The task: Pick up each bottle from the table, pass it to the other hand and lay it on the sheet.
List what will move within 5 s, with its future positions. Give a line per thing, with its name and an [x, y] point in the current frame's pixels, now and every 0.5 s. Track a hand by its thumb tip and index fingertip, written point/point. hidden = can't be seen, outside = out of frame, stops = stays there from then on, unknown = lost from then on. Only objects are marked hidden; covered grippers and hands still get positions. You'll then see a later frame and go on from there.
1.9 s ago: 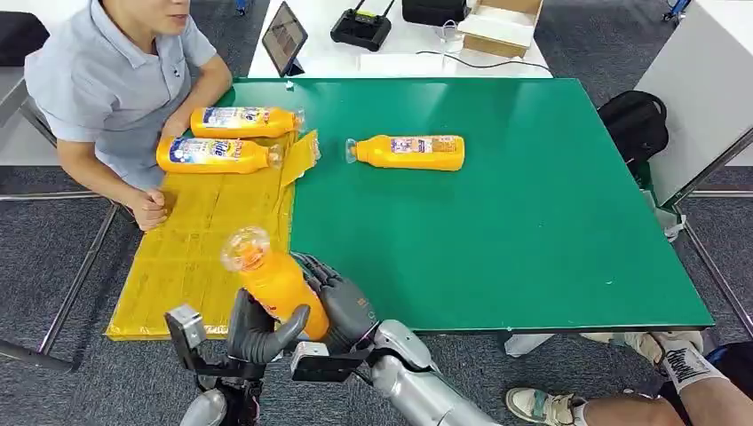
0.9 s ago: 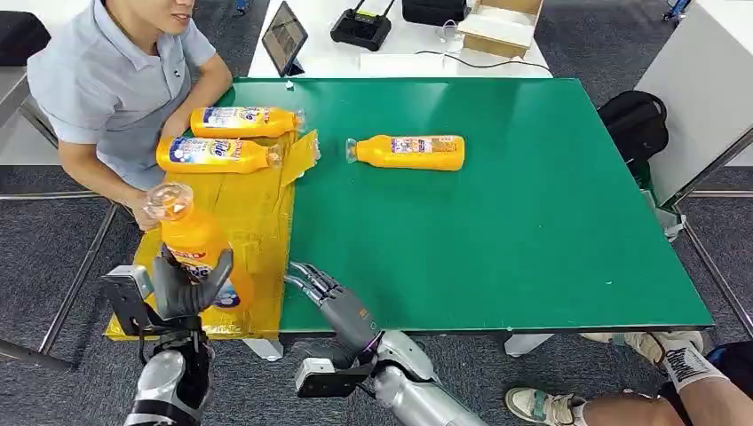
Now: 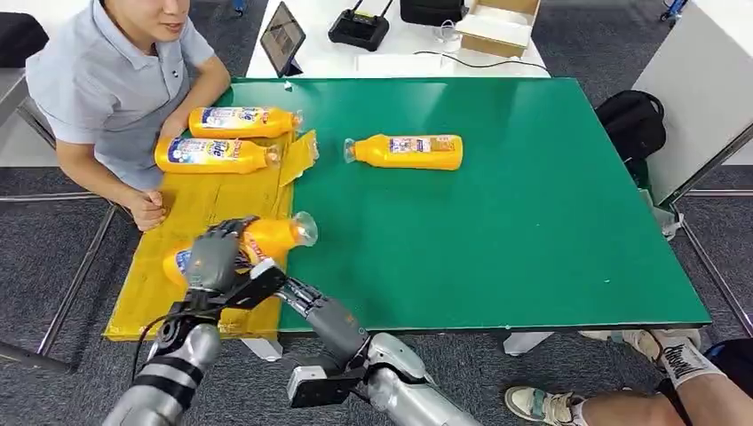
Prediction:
orange detergent bottle: [235, 249] [231, 225] [248, 227] [265, 229] [272, 230] [272, 229] [272, 229] [272, 229] [256, 217] [230, 197] [217, 186]
orange detergent bottle: [406, 152] [406, 152] [406, 152] [406, 152] [406, 152] [406, 152] [418, 181] [428, 233] [427, 249] [424, 241] [424, 240]
left robot hand: [245, 264]/[256, 219] [242, 238]/[255, 199] [257, 248]/[275, 202] [259, 253]/[286, 198] [275, 240]/[297, 176] [276, 229]/[256, 162] [255, 244]/[200, 183] [242, 264]/[176, 206] [247, 263]/[185, 206] [261, 251]/[206, 193] [269, 248]/[218, 190]
right robot hand: [296, 349]/[266, 282] [294, 359]/[265, 297] [292, 359]/[259, 297] [284, 357]/[253, 294] [279, 352]/[254, 287] [298, 360]/[289, 272] [353, 345]/[359, 258] [428, 308]/[442, 239] [454, 281]/[467, 218] [443, 261]/[452, 198] [436, 258]/[441, 201]
human hand on the left: [160, 195]/[164, 211] [160, 195]/[164, 211] [160, 195]/[164, 211] [160, 195]/[164, 209] [159, 180]/[163, 193] [277, 152]/[289, 155] [370, 177]/[387, 177] [376, 224]/[395, 232] [324, 219]/[345, 228] [240, 186]/[262, 190] [157, 189]/[166, 199]

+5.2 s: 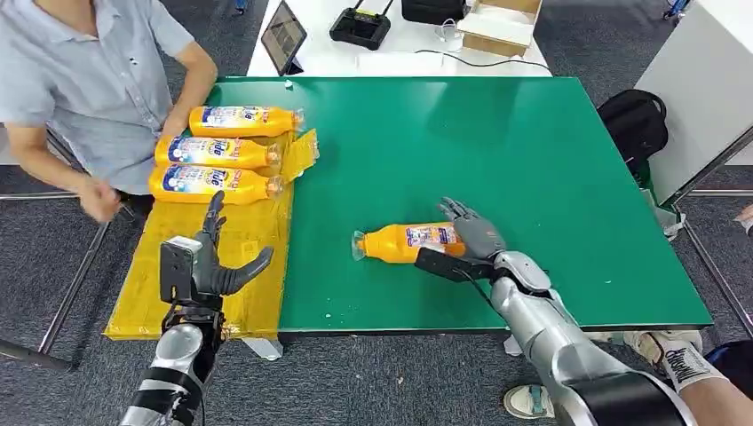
orange detergent bottle: [424, 241] [424, 241] [424, 241] [424, 240] [416, 231] [412, 214] [380, 224] [299, 263] [271, 276] [272, 278] [280, 277]
left robot hand: [271, 248]/[221, 192] [267, 257]/[220, 201] [265, 258]/[218, 201] [262, 260]/[215, 201] [253, 264]/[199, 211] [263, 282]/[209, 227] [290, 306]/[240, 243] [303, 304]/[256, 235] [307, 300]/[264, 225] [311, 299]/[274, 226] [316, 297]/[271, 242]
right robot hand: [435, 259]/[439, 205] [435, 260]/[440, 211] [437, 259]/[440, 216] [438, 259]/[440, 221] [432, 258]/[438, 218] [424, 252]/[438, 205] [396, 261]/[407, 211] [333, 298]/[330, 242] [311, 315]/[305, 256] [306, 320]/[300, 258] [305, 322]/[296, 249]
human hand on the left: [116, 198]/[116, 211] [156, 188]/[160, 202] [156, 190]/[160, 204] [156, 192]/[160, 205] [155, 188]/[159, 201] [157, 182]/[161, 194] [159, 178]/[164, 188] outside outside outside outside
human hand on the right: [165, 127]/[162, 140] [133, 42]/[141, 67] [144, 55]/[154, 73] [154, 68]/[167, 79] [150, 45]/[145, 58] outside outside outside outside outside outside

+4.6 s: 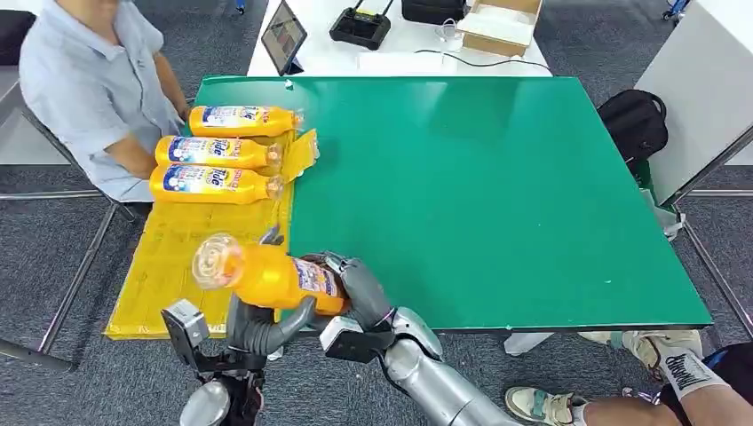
orange detergent bottle: [273, 278] [282, 277] [273, 269] [249, 252] [241, 236] [238, 229] [237, 229] [253, 236] [282, 247] [292, 252] [291, 249]
left robot hand: [312, 299]/[277, 227] [317, 296]/[270, 245] [306, 281]/[247, 255] [280, 258]/[219, 242] [264, 251]/[221, 215] [258, 248]/[221, 204] [257, 248]/[220, 204] [268, 256]/[247, 211] [288, 268]/[292, 224] [295, 274]/[308, 229] [300, 276]/[313, 222]
right robot hand: [306, 320]/[300, 258] [304, 323]/[295, 247] [305, 321]/[296, 238] [306, 315]/[298, 235] [301, 316]/[290, 238] [299, 317]/[286, 239] [299, 317]/[286, 239] [306, 315]/[292, 240] [319, 313]/[303, 243] [328, 311]/[313, 246] [332, 311]/[320, 247]

